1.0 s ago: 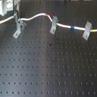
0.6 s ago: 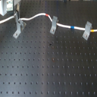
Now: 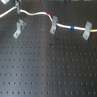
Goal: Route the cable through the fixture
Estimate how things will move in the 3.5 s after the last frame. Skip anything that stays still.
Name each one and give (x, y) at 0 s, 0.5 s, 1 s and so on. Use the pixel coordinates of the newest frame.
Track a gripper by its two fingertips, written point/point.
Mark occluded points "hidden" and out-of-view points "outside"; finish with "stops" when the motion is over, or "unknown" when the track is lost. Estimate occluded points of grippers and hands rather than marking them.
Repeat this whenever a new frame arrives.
white cable with colored bands: (47, 15) (47, 15) (46, 16) (45, 17) (44, 20) (44, 21) (44, 20) (44, 20)
robot gripper: (19, 13)/(20, 12) (18, 14)/(20, 12) (18, 15)/(20, 13) (17, 15)/(19, 14) (14, 16)/(16, 15) (14, 17)/(16, 16) (14, 18)/(16, 17) (15, 19)/(17, 18)

